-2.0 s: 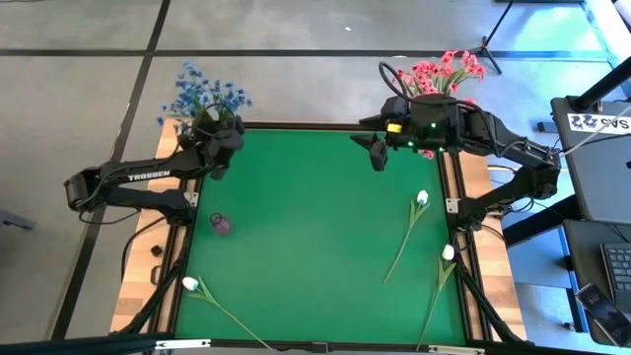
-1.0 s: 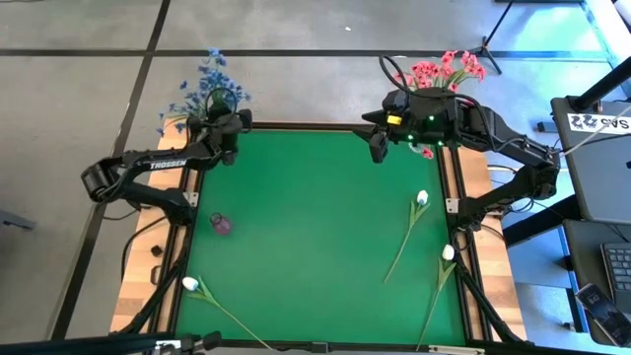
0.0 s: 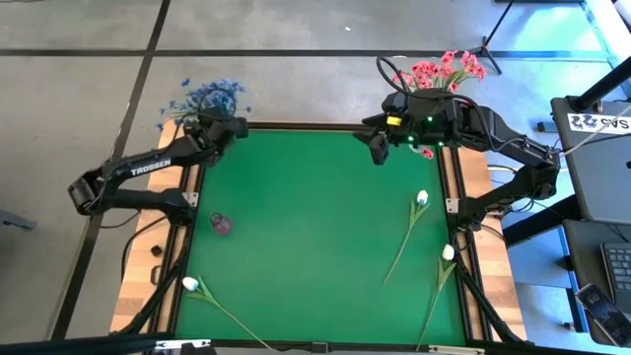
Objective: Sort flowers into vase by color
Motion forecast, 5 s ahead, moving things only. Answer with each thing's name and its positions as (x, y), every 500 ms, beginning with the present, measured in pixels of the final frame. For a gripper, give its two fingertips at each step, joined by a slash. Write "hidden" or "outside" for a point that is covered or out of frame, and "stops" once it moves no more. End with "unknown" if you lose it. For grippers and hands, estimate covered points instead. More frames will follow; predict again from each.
white tulip: (409, 229) (409, 229) (409, 229) (409, 229) (409, 229) (409, 229) (409, 229) (407, 223) (404, 218) (345, 201) (332, 185)
robot's left gripper: (214, 116)/(223, 116) (214, 117)/(223, 115) (207, 124)/(215, 122) (213, 144)/(221, 143) (238, 159)/(244, 161) (268, 183)/(270, 189) (295, 215)/(297, 223) (298, 225)/(299, 233) (299, 196)/(303, 203) (299, 179)/(305, 185) (312, 175)/(313, 189)
robot's right gripper: (354, 133)/(363, 122) (353, 134)/(362, 123) (350, 144)/(360, 132) (342, 151)/(351, 140) (343, 152)/(352, 140) (357, 196)/(369, 186) (401, 237)/(417, 234) (406, 218)/(419, 221) (405, 207)/(406, 207) (339, 193)/(340, 193) (327, 185)/(327, 185)

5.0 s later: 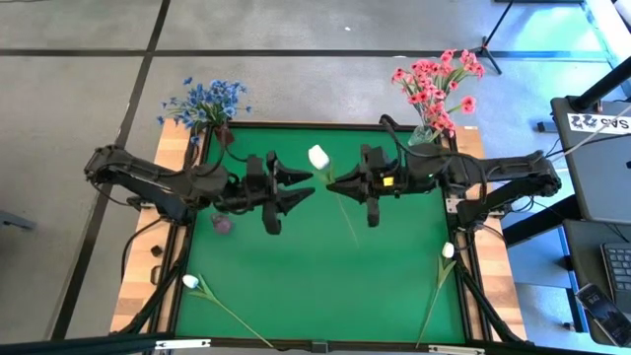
white tulip: (332, 185) (321, 184) (296, 183) (226, 187) (209, 185) (206, 185) (203, 185) (210, 197) (215, 200) (253, 254) (258, 269)
white tulip: (221, 308) (221, 308) (221, 308) (221, 308) (221, 308) (221, 308) (221, 308) (221, 308) (221, 308) (221, 308) (208, 312)
small purple glass vase: (221, 224) (221, 224) (221, 224) (221, 224) (221, 224) (221, 224) (221, 224) (206, 247) stops
robot's left gripper: (312, 175)/(313, 189) (316, 167)/(319, 180) (303, 168)/(303, 169) (236, 175)/(236, 175) (212, 177)/(212, 178) (209, 180)/(209, 180) (208, 179)/(208, 179) (216, 188)/(216, 190) (220, 193)/(220, 194) (266, 237)/(267, 237) (264, 249)/(268, 254)
robot's right gripper: (327, 185)/(327, 185) (314, 187)/(314, 186) (315, 191)/(315, 182) (337, 199)/(340, 180) (338, 200)/(342, 184) (339, 191)/(347, 178) (339, 190)/(346, 177) (339, 197)/(346, 184) (342, 200)/(349, 187) (323, 224)/(330, 210) (329, 235)/(333, 219)

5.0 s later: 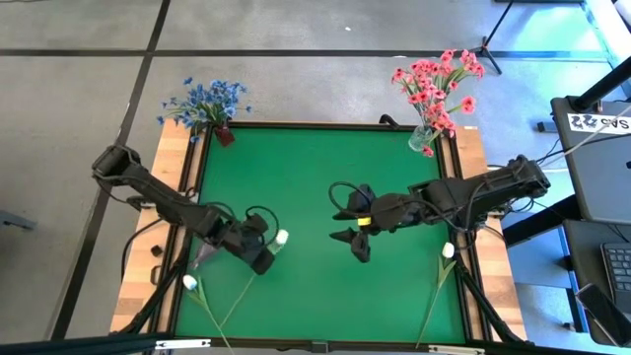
small purple glass vase: (206, 250) (206, 250) (206, 250) (206, 250) (206, 250) (212, 250) (227, 247) (215, 250) (219, 255) (257, 257) (294, 259)
robot's left gripper: (264, 249)/(268, 254) (236, 251)/(245, 257) (195, 261)/(206, 268) (191, 261)/(202, 267) (195, 266)/(204, 271) (211, 273)/(218, 276) (238, 266)/(245, 268) (206, 266)/(214, 267) (199, 270)/(207, 272) (267, 264)/(273, 264) (304, 274)/(308, 273)
robot's right gripper: (329, 235)/(333, 219) (389, 253)/(392, 233) (398, 262)/(404, 244) (397, 259)/(403, 242) (392, 257)/(399, 241) (394, 255)/(400, 239) (392, 254)/(399, 238) (385, 266)/(391, 250) (384, 266)/(390, 250) (361, 248)/(364, 228) (327, 262)/(318, 238)

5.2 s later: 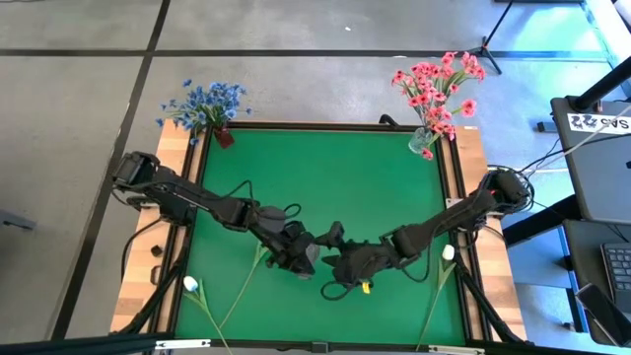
small purple glass vase: (310, 259) (311, 259) (312, 259) (313, 259) (315, 263) (280, 222) (276, 205) (276, 202) (275, 199) stops
robot's left gripper: (308, 275)/(313, 273) (309, 274)/(314, 272) (310, 276)/(314, 275) (311, 276)/(315, 275) (288, 232)/(291, 237) (245, 183)/(245, 190) (251, 190)/(258, 200) (256, 191)/(262, 201) (263, 190)/(267, 200) (266, 187)/(271, 197) (273, 184)/(277, 193)
robot's right gripper: (322, 259)/(313, 241) (311, 258)/(304, 242) (311, 259)/(304, 242) (311, 260)/(306, 244) (315, 269)/(312, 247) (281, 236)/(283, 216) (272, 213)/(278, 198) (271, 208)/(276, 193) stops

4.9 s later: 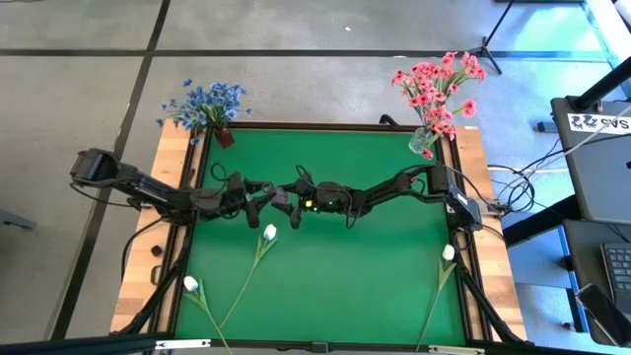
white tulip: (253, 264) (253, 264) (253, 264) (253, 264) (253, 264) (253, 264) (253, 264) (253, 264) (253, 264) (253, 264) (260, 249)
small purple glass vase: (276, 196) (263, 196) (250, 195) stops
robot's left gripper: (272, 184)/(276, 194) (273, 187)/(276, 192) (251, 184)/(254, 189) (242, 184)/(247, 189) (244, 188)/(251, 197) (242, 189)/(249, 200) (239, 190)/(247, 200) (236, 205)/(243, 214) (248, 242)/(255, 251) (261, 241)/(272, 248) (264, 237)/(268, 239)
robot's right gripper: (272, 205)/(277, 191) (273, 211)/(278, 194) (286, 222)/(291, 202) (287, 222)/(292, 202) (288, 223)/(293, 204) (290, 228)/(295, 209) (291, 229)/(296, 210) (292, 227)/(297, 208) (302, 208)/(310, 192) (307, 194)/(316, 182) (308, 201)/(314, 186)

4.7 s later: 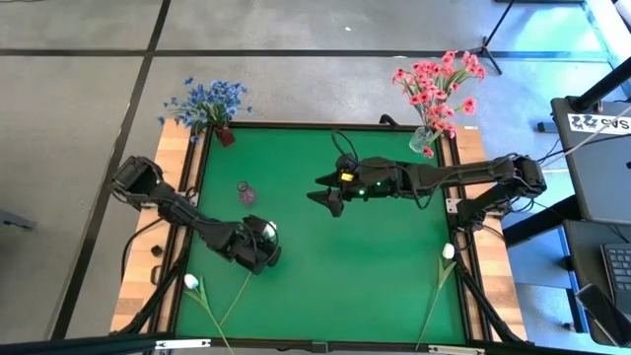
white tulip: (253, 264) (264, 238) (267, 211) (260, 182) (253, 153) (239, 143) (235, 151) (238, 156) (239, 154) stops
robot's left gripper: (262, 238)/(272, 243) (266, 237)/(266, 237) (262, 156)/(263, 157) (221, 109)/(221, 109) (263, 100)/(263, 100) (239, 129)/(239, 130) (235, 138)/(235, 138) (238, 138)/(239, 139) (239, 148)/(244, 153) (233, 171)/(238, 177) (238, 193)/(237, 201)
robot's right gripper: (307, 193)/(316, 181) (310, 199)/(316, 183) (316, 193)/(321, 178) (319, 216)/(324, 198) (319, 216)/(325, 198) (322, 218)/(329, 201) (322, 214)/(330, 199) (322, 214)/(330, 199) (322, 221)/(330, 203) (332, 227)/(342, 209) (387, 277)/(408, 275)

